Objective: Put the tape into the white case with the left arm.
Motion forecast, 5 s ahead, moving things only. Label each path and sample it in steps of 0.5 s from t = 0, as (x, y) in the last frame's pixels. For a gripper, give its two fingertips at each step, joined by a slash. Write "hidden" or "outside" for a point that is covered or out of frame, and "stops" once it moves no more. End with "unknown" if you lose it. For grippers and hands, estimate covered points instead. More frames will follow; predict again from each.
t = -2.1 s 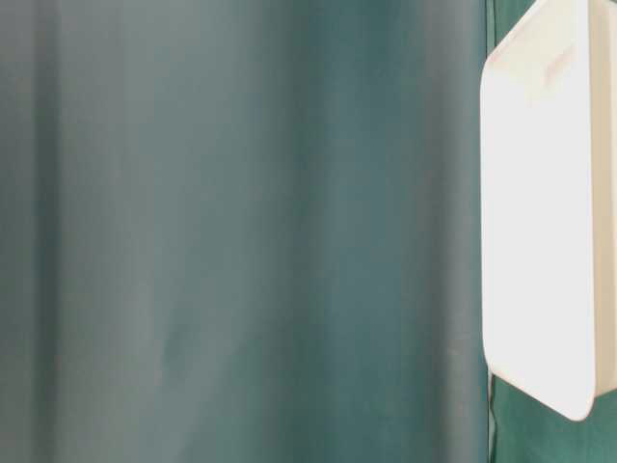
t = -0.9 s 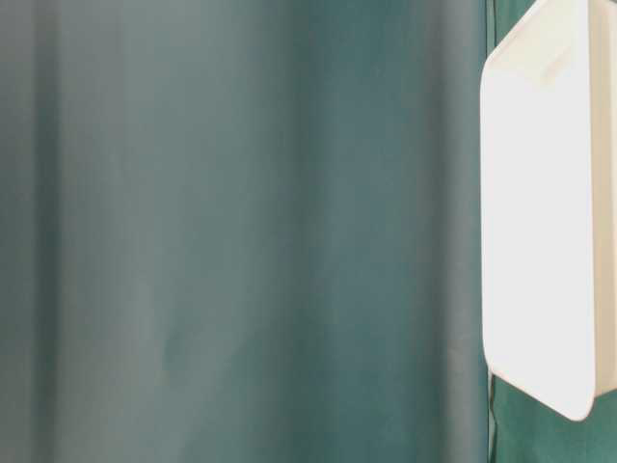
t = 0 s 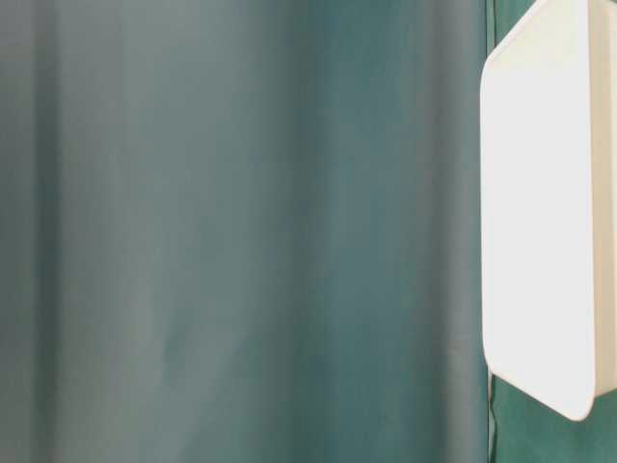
red tape roll: hidden hidden hidden hidden hidden hidden hidden hidden hidden (615, 309) (589, 309)
robot's left gripper: outside outside outside outside (515, 394)/(575, 460) (599, 316)/outside outside outside outside outside (600, 323)/outside

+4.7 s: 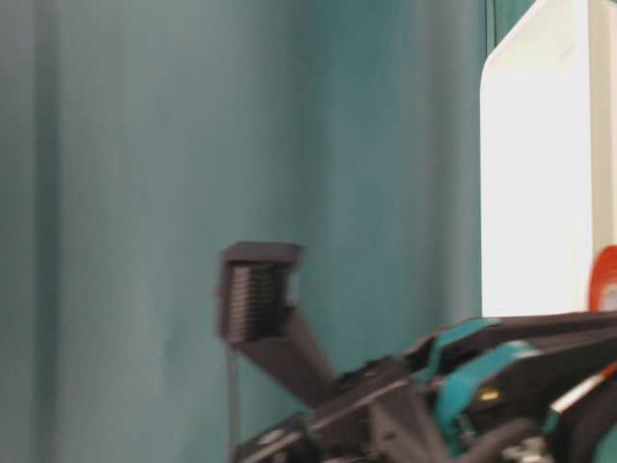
red tape roll: (615, 309) (571, 309) (528, 310) (525, 313) (556, 310) (579, 307) stops
robot's left gripper: outside (582, 315)/(600, 323) (524, 302)/(537, 305) (526, 305)/(538, 306) (523, 309)/(553, 312) (518, 313)/(569, 318) (503, 331)/(556, 354) (505, 423)/outside outside outside outside

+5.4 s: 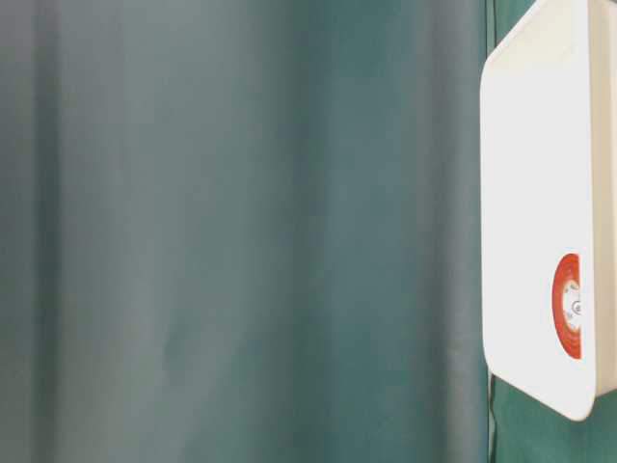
black tape roll: hidden hidden hidden hidden hidden hidden (591, 460) (492, 379) (492, 326) (504, 314) (544, 309)
robot's left gripper: outside outside outside outside outside outside outside (467, 365)/(477, 367) (473, 317)/(482, 316) (473, 310)/(487, 309) (457, 327)/(499, 325)

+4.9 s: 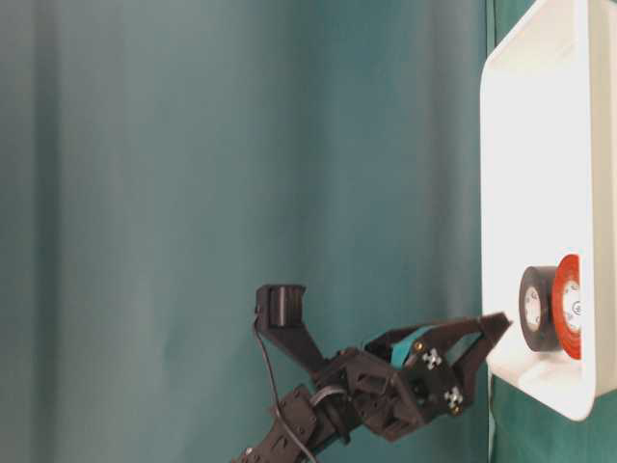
robot's left gripper: (460, 320)/(502, 317) (436, 368)/(480, 383) outside outside outside outside outside outside (605, 424)/outside outside outside

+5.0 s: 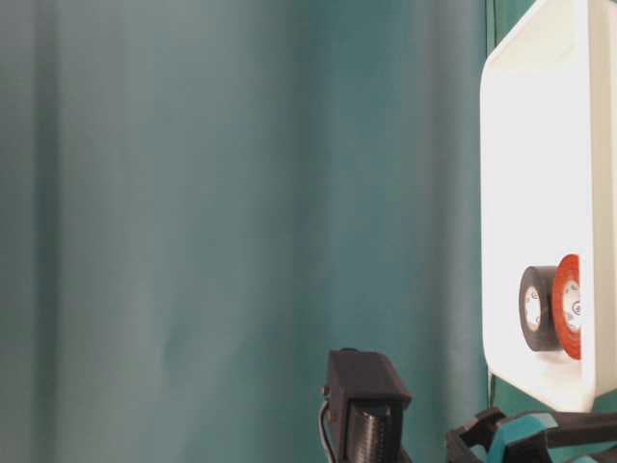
teal tape roll: hidden hidden (601, 415) (535, 309) (498, 251) (491, 242) (532, 223) (540, 220) stops
robot's left gripper: outside outside (573, 404)/(592, 421) (491, 290)/(503, 292) (464, 243)/(475, 242) (461, 238)/(471, 236) (454, 246)/(496, 242) (430, 315)/(471, 323) (422, 402)/(466, 431) outside outside

